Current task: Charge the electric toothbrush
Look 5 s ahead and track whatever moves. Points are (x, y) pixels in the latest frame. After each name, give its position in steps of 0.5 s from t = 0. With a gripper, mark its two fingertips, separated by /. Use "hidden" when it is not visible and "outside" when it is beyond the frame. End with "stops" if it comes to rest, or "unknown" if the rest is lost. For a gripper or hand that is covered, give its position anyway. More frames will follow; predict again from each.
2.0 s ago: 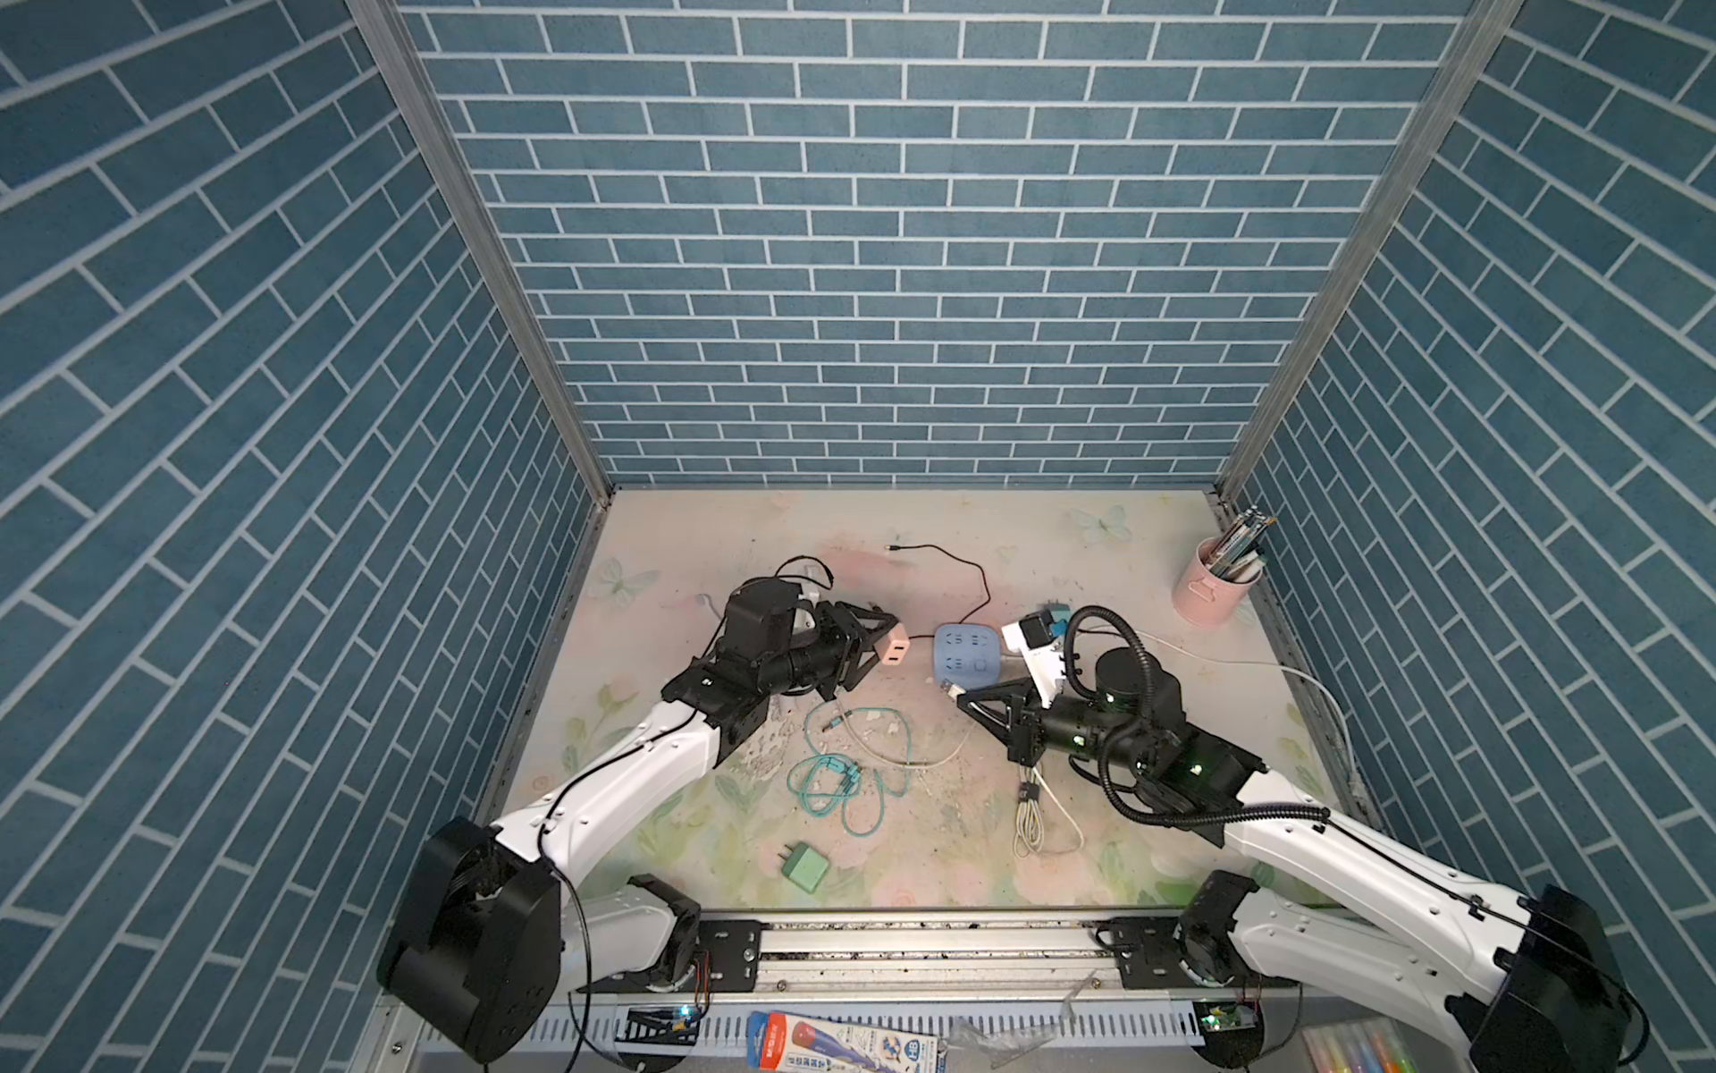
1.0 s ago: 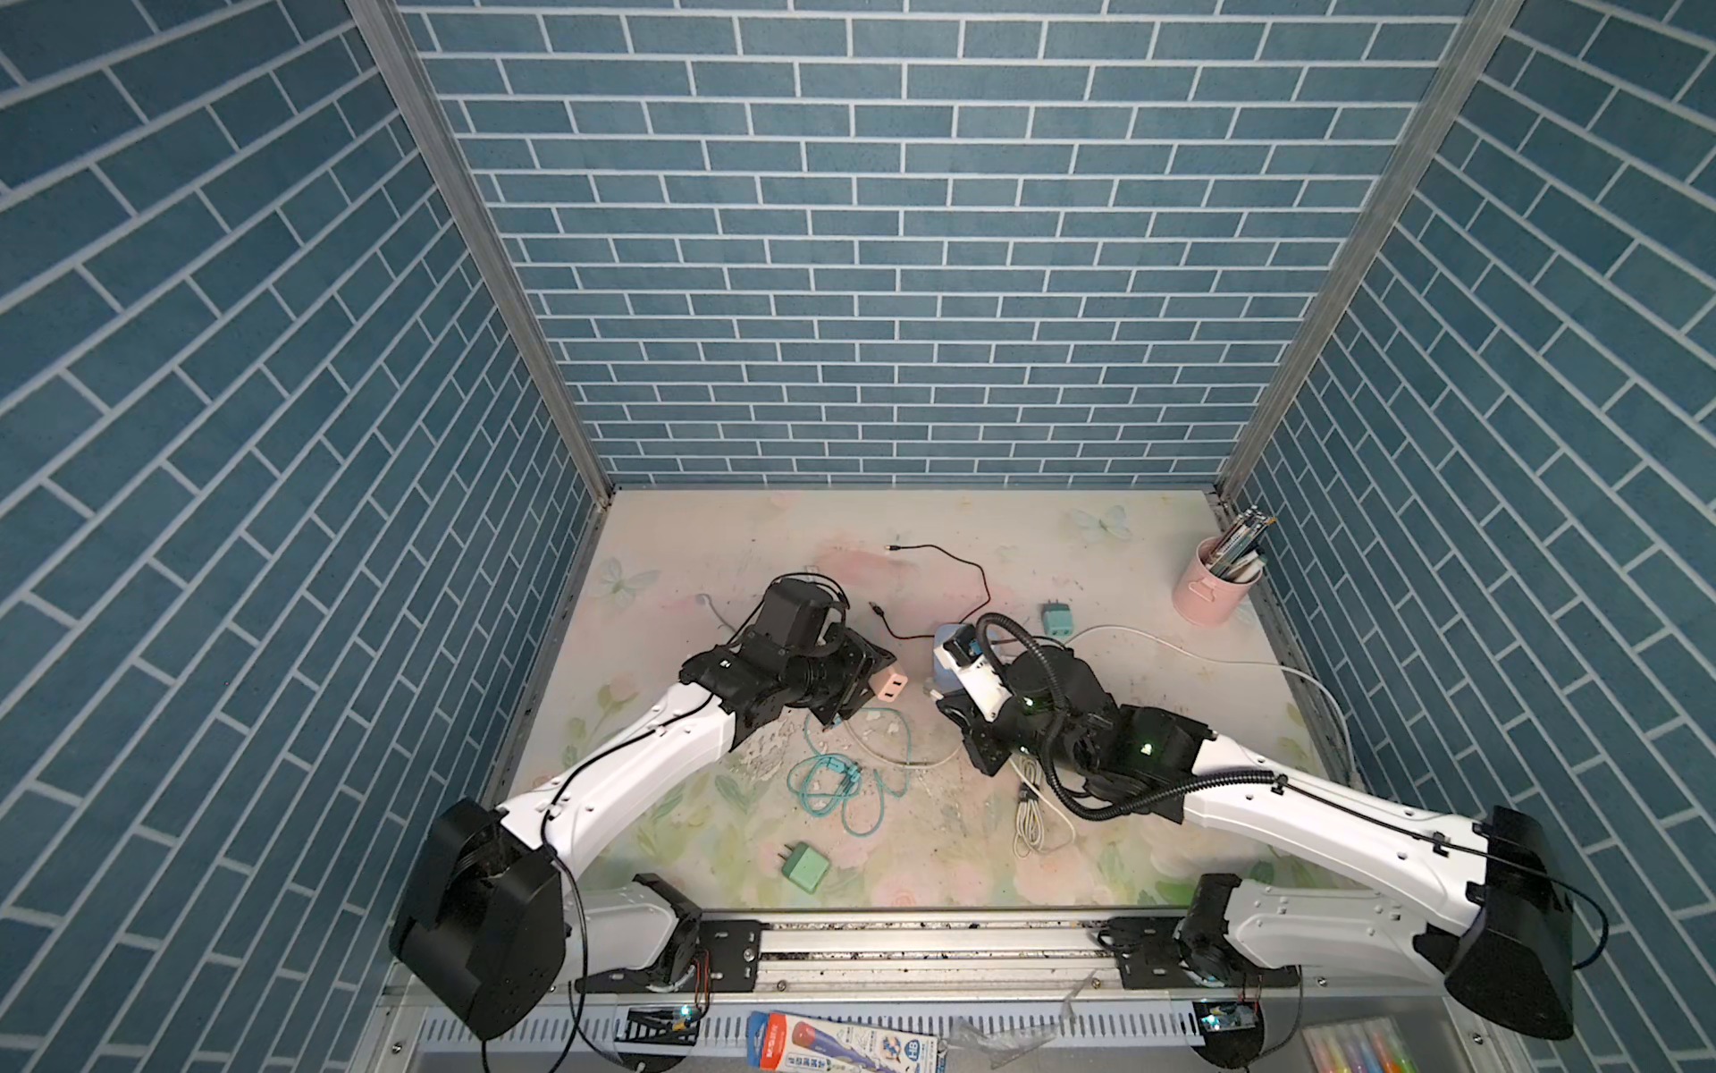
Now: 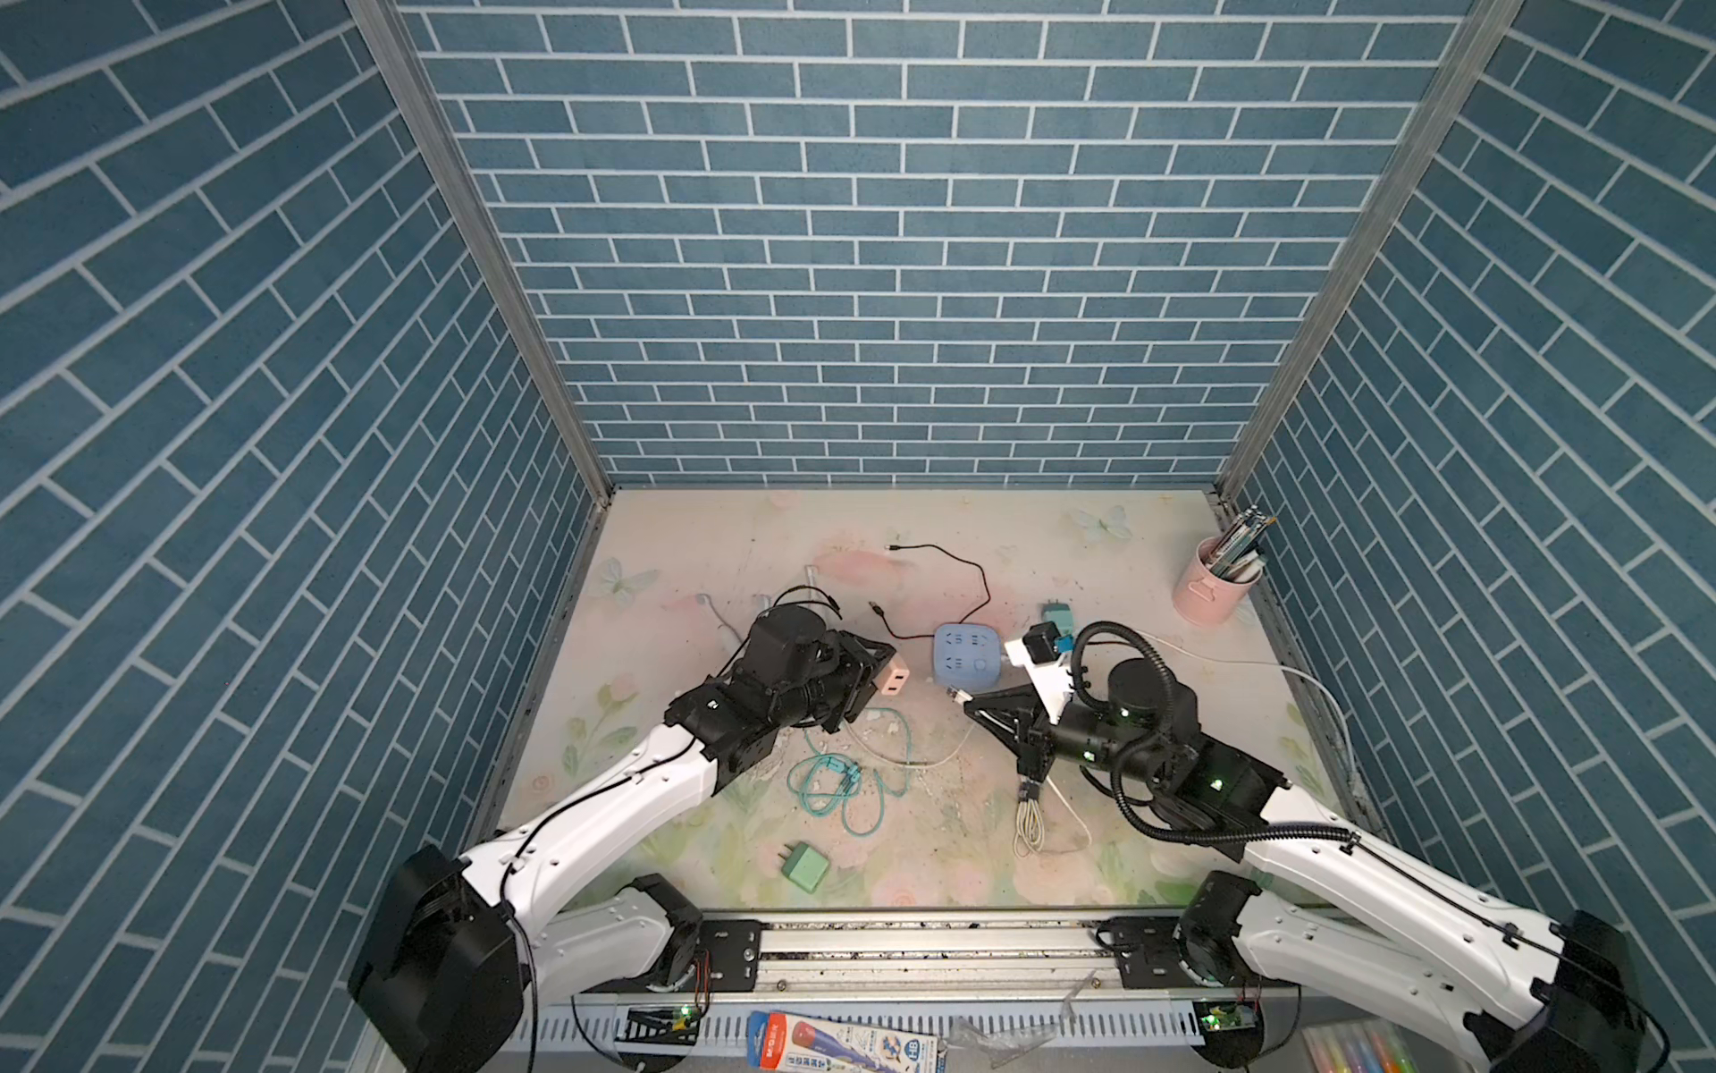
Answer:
pink USB charger: (893, 673) (903, 655) (913, 636) (922, 617) stops
white bundled charging cable: (1038, 799) (1031, 790) (1025, 781) (1019, 773) stops
robot's left gripper: (881, 677)/(893, 650) (910, 655)/(919, 633) (909, 623)/(913, 610) (914, 613)/(914, 604) stops
robot's right gripper: (966, 706)/(967, 704) (972, 703)/(972, 701) (977, 658)/(977, 658) (979, 644)/(979, 644) (969, 645)/(969, 645) (955, 649)/(955, 649) stops

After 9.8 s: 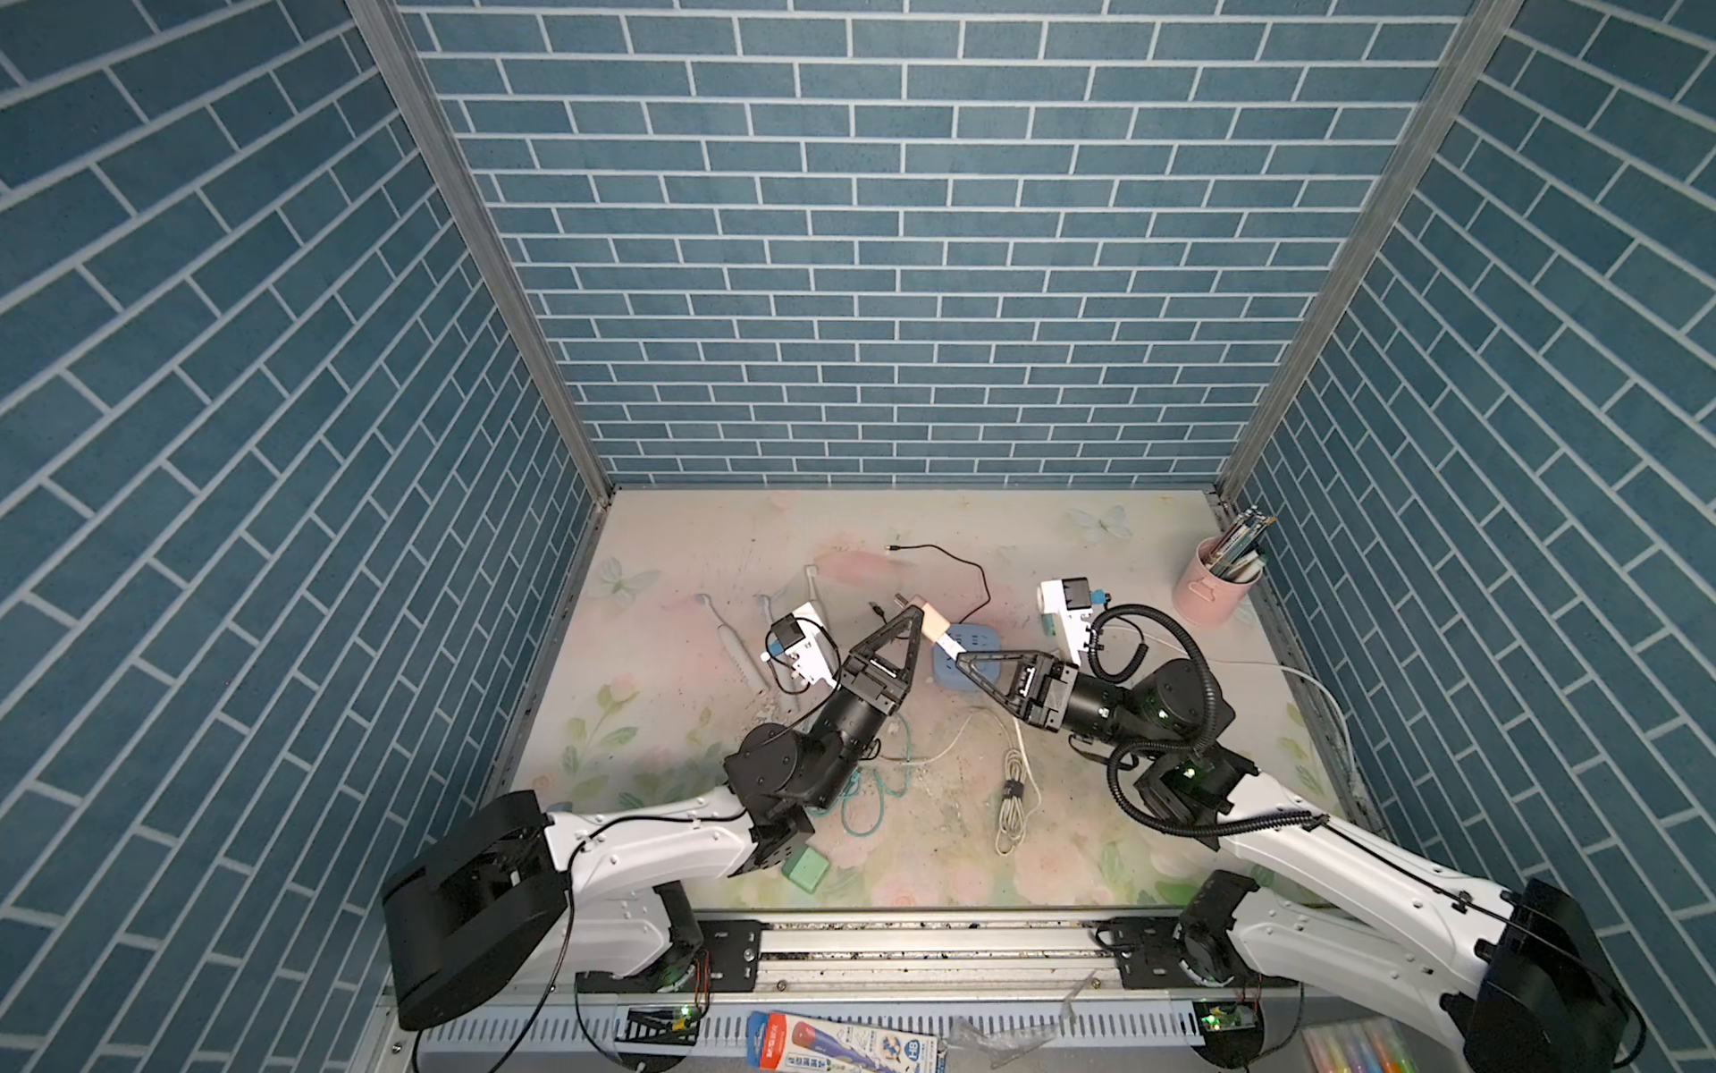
pink USB charger: (933, 622) (928, 625) (925, 622) (925, 622) (927, 624) (931, 627) (938, 620) (928, 630) (914, 671) (904, 708) (902, 716)
robot's left gripper: (921, 618)/(921, 612) (917, 620)/(916, 615) (915, 620)/(914, 615) (916, 621)/(914, 616) (914, 620)/(915, 616) (916, 622)/(917, 621) (930, 613)/(929, 610) (915, 632)/(918, 614) (899, 674)/(914, 648) (886, 708)/(907, 682) (891, 724)/(911, 697)
robot's right gripper: (960, 657)/(960, 656) (961, 653)/(961, 653) (957, 654)/(956, 654) (954, 656)/(954, 656) (955, 653)/(954, 653) (959, 657)/(959, 657) (965, 652)/(965, 651) (998, 670)/(998, 671) (972, 699)/(974, 697) (956, 725)/(958, 722) (937, 734)/(940, 731)

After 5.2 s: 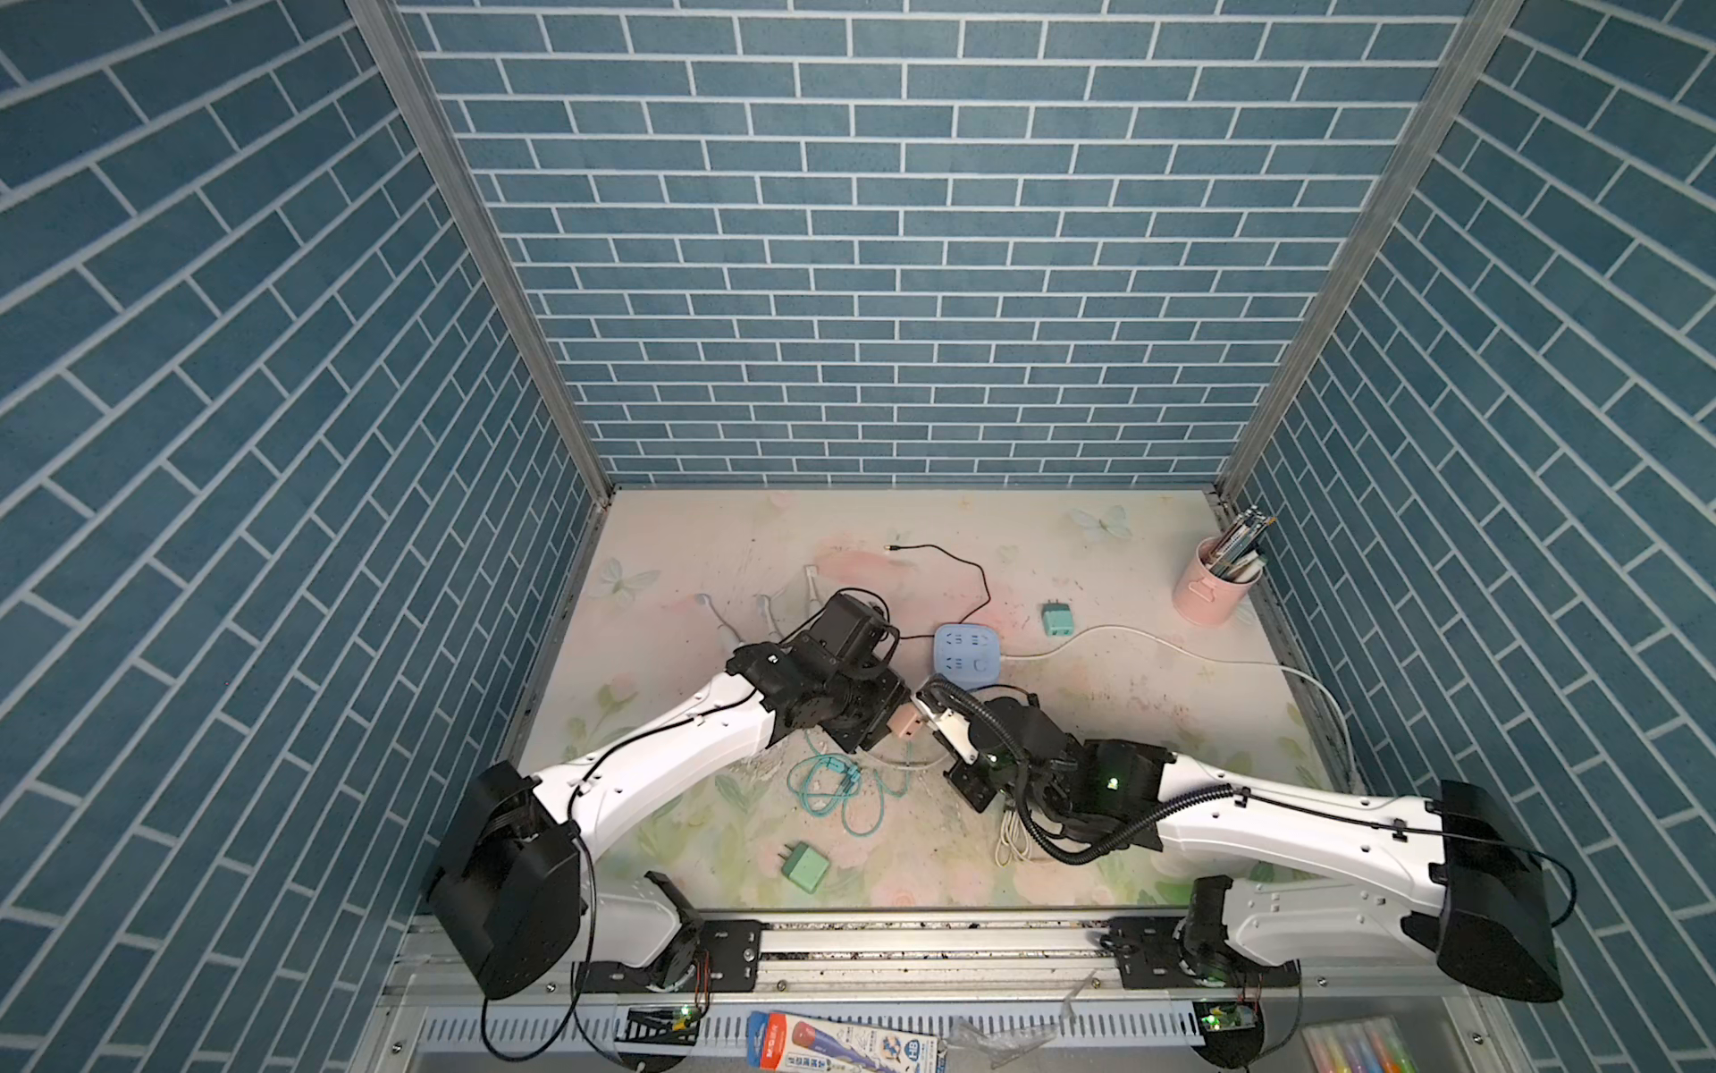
pink USB charger: (901, 719) (899, 719) (898, 719) (897, 718) (896, 716) (896, 716) (908, 718) (924, 702) (927, 691) stops
robot's left gripper: (892, 725)/(911, 698) (894, 727)/(913, 700) (893, 726)/(912, 699) (894, 729)/(913, 703) (897, 727)/(916, 700) (894, 723)/(911, 695) (901, 727)/(917, 699) (918, 708)/(930, 680) (923, 692)/(931, 663) stops
robot's right gripper: (938, 734)/(940, 731) (932, 736)/(934, 733) (935, 735)/(937, 732) (937, 737)/(938, 734) (936, 731)/(938, 728) (929, 723)/(931, 720) (926, 723)/(947, 700) (978, 665)/(1026, 654) (939, 682)/(967, 677) (927, 684)/(944, 679) (924, 683)/(944, 678)

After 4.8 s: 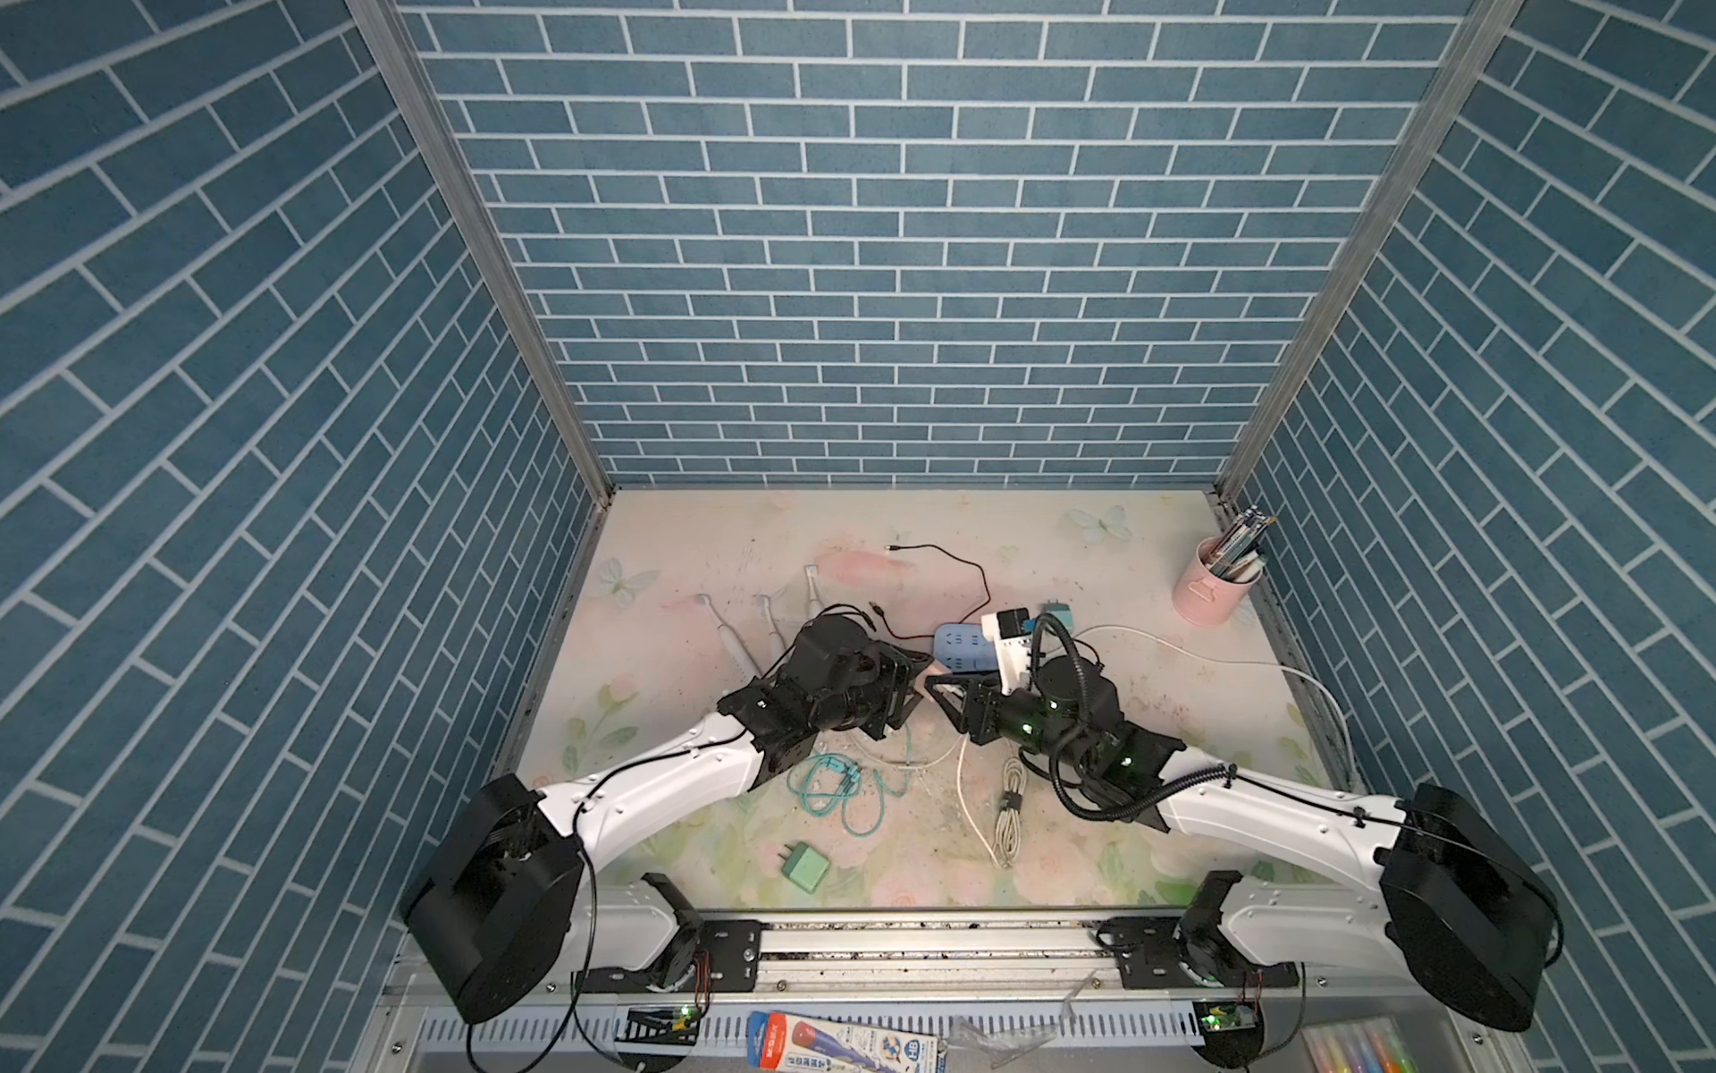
robot's right gripper: (927, 684)/(943, 680) (930, 681)/(953, 674) (922, 684)/(940, 679) (922, 683)/(938, 679) (923, 680)/(938, 676) (931, 675)/(945, 670) (946, 683)/(984, 669) (939, 681)/(958, 674) (935, 674)/(950, 669) (943, 673)/(981, 661) (940, 676)/(973, 669)

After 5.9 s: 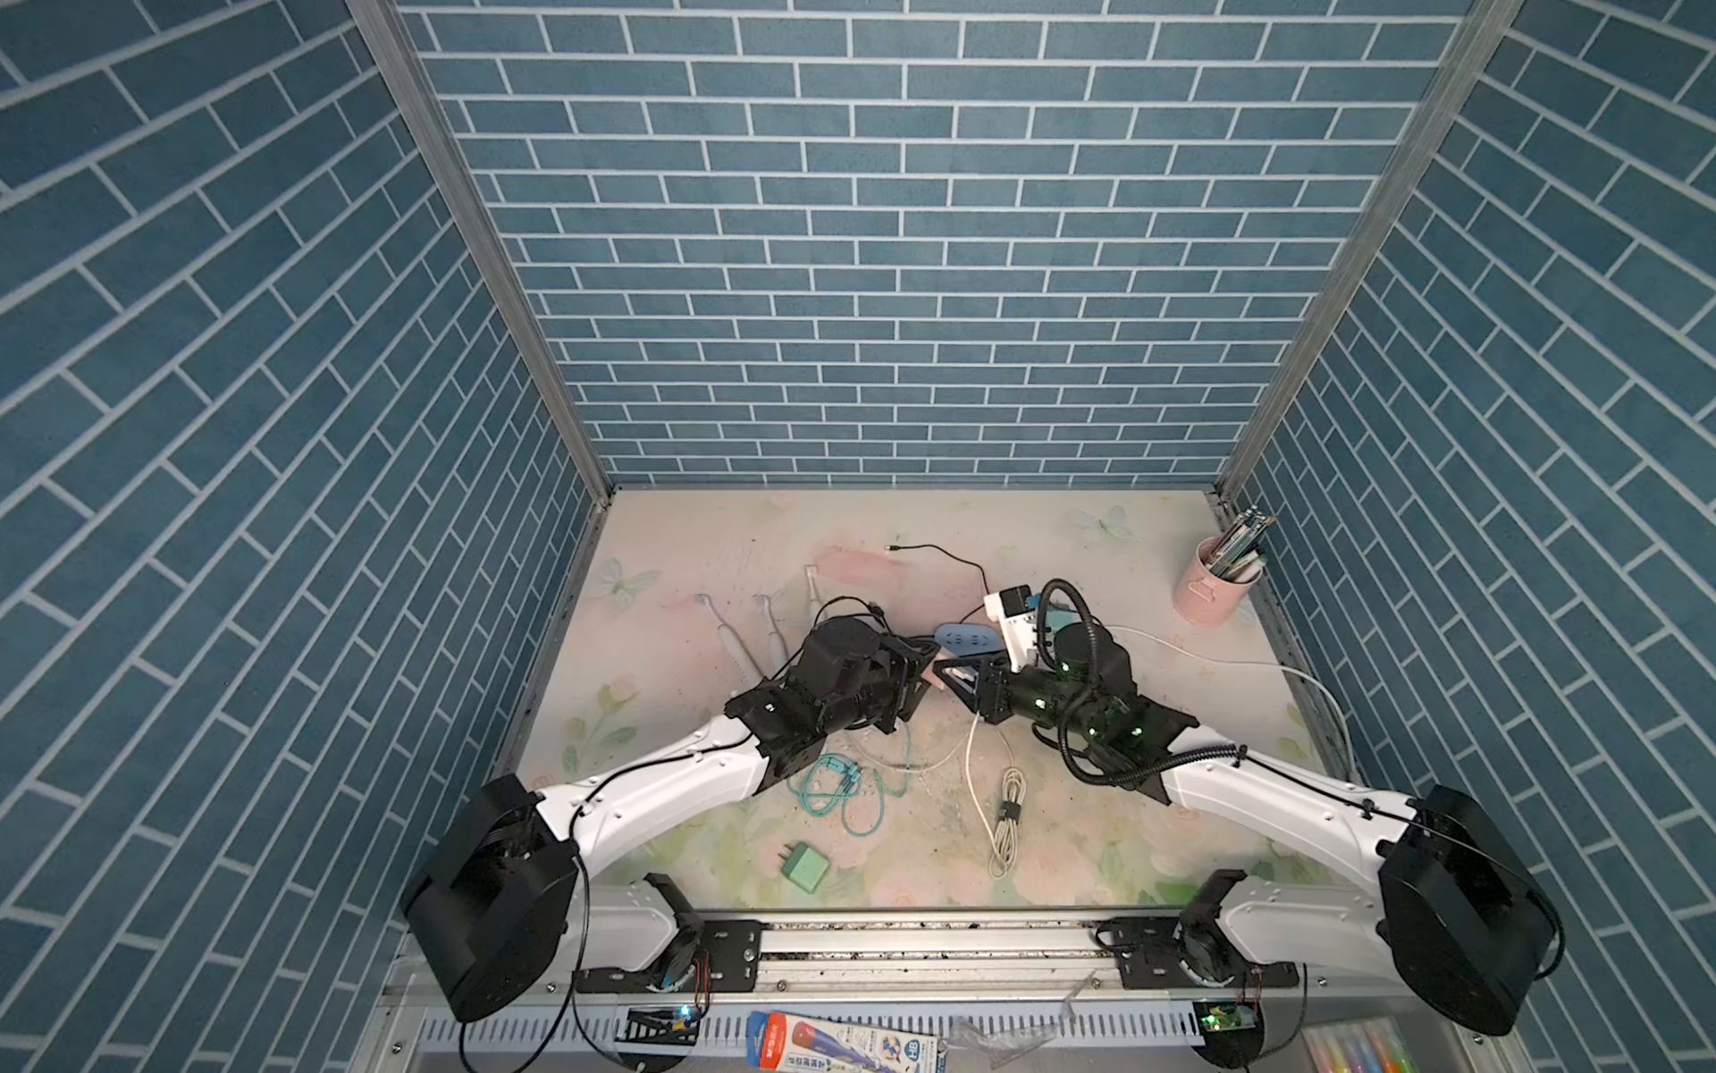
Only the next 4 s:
pink USB charger: (936, 671) (940, 673) (941, 678) (945, 675) (950, 670) (955, 665) (1003, 646) (995, 614) (987, 630)
white bundled charging cable: (998, 797) (1000, 797) (1009, 799) (1012, 800) (1013, 801) (1013, 802) (1022, 786) (1019, 754) (1032, 727)
robot's left gripper: (931, 675)/(938, 646) (937, 671)/(943, 645) (935, 679)/(943, 651) (935, 680)/(943, 652) (931, 680)/(939, 653) (925, 690)/(944, 628) (804, 685)/(858, 640) (719, 707)/(791, 678) (700, 711)/(775, 684)
robot's right gripper: (935, 668)/(947, 664) (942, 666)/(953, 663) (945, 665)/(970, 658) (940, 669)/(955, 667) (936, 674)/(945, 672) (958, 668)/(969, 666) (996, 640)/(1010, 643) (985, 609)/(1000, 612) (977, 626)/(992, 629)

